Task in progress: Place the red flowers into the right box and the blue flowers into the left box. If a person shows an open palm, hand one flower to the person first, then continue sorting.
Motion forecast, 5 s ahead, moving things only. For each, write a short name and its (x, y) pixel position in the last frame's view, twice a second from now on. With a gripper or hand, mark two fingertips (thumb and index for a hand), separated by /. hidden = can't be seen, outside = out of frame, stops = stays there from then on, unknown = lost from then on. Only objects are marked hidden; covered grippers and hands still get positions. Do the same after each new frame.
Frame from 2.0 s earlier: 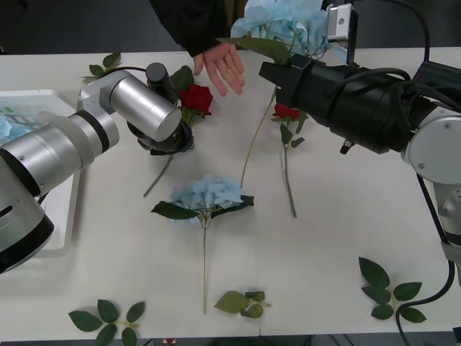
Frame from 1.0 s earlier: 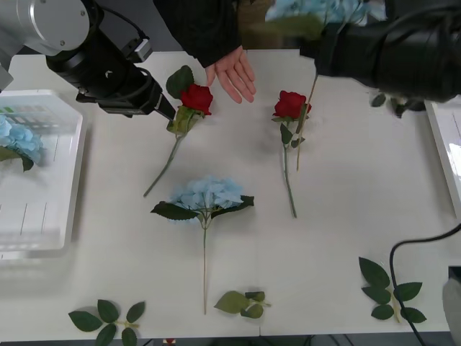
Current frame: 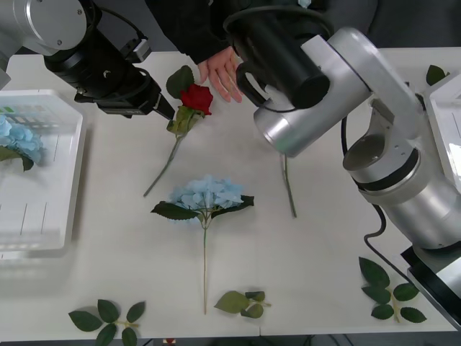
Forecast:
red rose: (184, 127) (184, 127) (184, 127) (184, 127) (184, 127) (184, 127) (184, 127) (183, 123) (180, 106) (177, 89) (183, 70)
red rose: (290, 138) (290, 138) (290, 138) (290, 138) (290, 138) (290, 138) (290, 138) (292, 139) (302, 140) (312, 142) (325, 142)
hand on the left: (201, 83)/(228, 101) (225, 72)/(236, 78) (230, 70)/(238, 77) outside outside outside outside outside outside outside outside
robot's left gripper: (170, 115)/(134, 114) (170, 115)/(134, 114) (169, 114)/(133, 114) (168, 113)/(131, 111) (189, 118)/(155, 117) (192, 140)/(159, 134) (193, 143)/(161, 136) (189, 133)/(185, 131) (185, 133)/(185, 132) (158, 137)/(158, 137) (180, 68)/(180, 68)
robot's right gripper: outside outside outside outside (275, 44)/(306, 47) (337, 132)/(365, 136) (299, 138)/(324, 147) (285, 127)/(311, 131) (290, 137)/(310, 133) (297, 132)/(297, 132) (335, 108)/(335, 108)

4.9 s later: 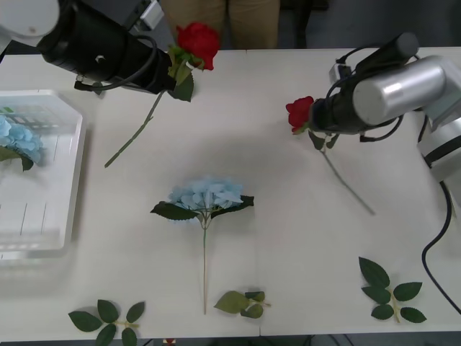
red rose: (175, 76) (215, 49) (248, 49) (254, 50) (254, 50) (254, 50) (258, 51) (268, 53) (281, 54) (318, 54) (451, 50)
red rose: (321, 143) (343, 141) (346, 152) stops
robot's left gripper: (173, 82)/(172, 82) (206, 66)/(206, 65) (253, 65)/(253, 65) (254, 65)/(253, 64) (254, 64)/(254, 64) (254, 64)/(254, 63) (255, 64)/(254, 63) (263, 72)/(262, 72) (271, 76)/(254, 65) (211, 132)/(192, 115) (112, 160)/(87, 153)
robot's right gripper: (322, 121)/(322, 121) (349, 98)/(350, 98) (335, 92)/(360, 98) (317, 110)/(332, 109) (304, 111)/(306, 107) (256, 141)/(258, 135) (231, 124)/(236, 120) (218, 115)/(218, 115) (219, 111)/(219, 111) (288, 110)/(288, 110) (442, 111)/(443, 111)

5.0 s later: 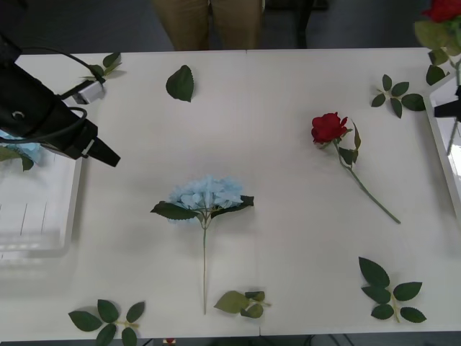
red rose: (451, 50) hidden hidden (455, 126) stops
red rose: (346, 155) (346, 155) (346, 155) (346, 155) (346, 155) (346, 155) (346, 155) (347, 155) (382, 142) (458, 66) hidden
robot's left gripper: (112, 160)/(87, 153) (118, 177)/(73, 178) (168, 217)/(119, 223) (190, 259)/(142, 256) (202, 249)/(159, 249) (205, 236)/(164, 235) (203, 248)/(160, 244) (221, 244)/(178, 241) (231, 241)/(191, 237) (217, 242)/(200, 239) (209, 240)/(209, 240)
robot's right gripper: (442, 111)/(443, 111) outside outside outside (391, 133)/(424, 123) (331, 164)/(356, 147) (327, 162)/(354, 147) (334, 149)/(337, 148) (349, 143)/(350, 143) outside outside

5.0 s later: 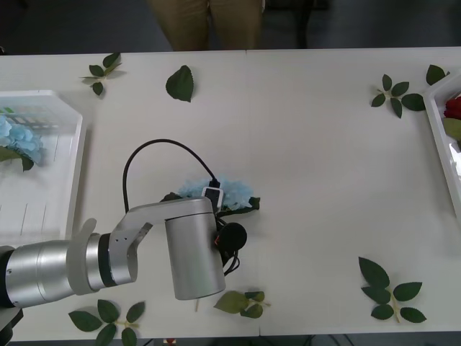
blue hydrangea: (211, 220) (154, 180) (47, 114) (4, 100) (4, 98) (4, 96) (34, 48) (134, 14) (213, 9) (232, 9) (238, 9)
hand on the right: outside outside outside (276, 84)/(235, 121) (278, 94)/(237, 127) (279, 103)/(239, 133) (283, 109)/(244, 138) (288, 115)/(252, 144) (295, 121)/(255, 146) (281, 111)/(254, 129) (262, 98)/(252, 108)
robot's left gripper: (209, 240)/(209, 240) (152, 201)/(152, 201) outside outside outside outside (12, 61)/(12, 61) (125, 17)/(125, 16) outside (248, 13)/(248, 13) (250, 15)/(249, 15)
robot's right gripper: outside outside outside (458, 109)/outside (437, 98)/outside (425, 91)/(451, 89) (412, 104)/(433, 106) (414, 106)/(436, 107) (414, 103)/(437, 105) (416, 104)/(439, 104) (412, 105)/(435, 104)

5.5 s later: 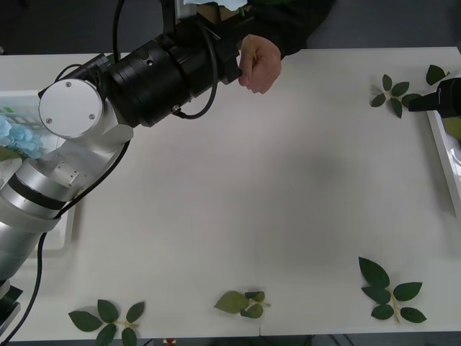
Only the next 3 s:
blue hydrangea: (245, 9) (249, 9) (254, 7) hidden (131, 10) (192, 6) (229, 3)
robot's left gripper: (250, 15)/(250, 15) (261, 19)/(243, 9) (274, 27)/(235, 6) (274, 27)/(235, 6) (240, 100)/(221, 59) (126, 171)/(125, 137) (141, 186)/(141, 152)
robot's right gripper: (412, 105)/(435, 104) (412, 105)/(435, 104) (412, 105)/(435, 104) (409, 120)/(431, 119) (373, 129)/(383, 115) (320, 136)/(318, 119) (247, 173)/(250, 154)

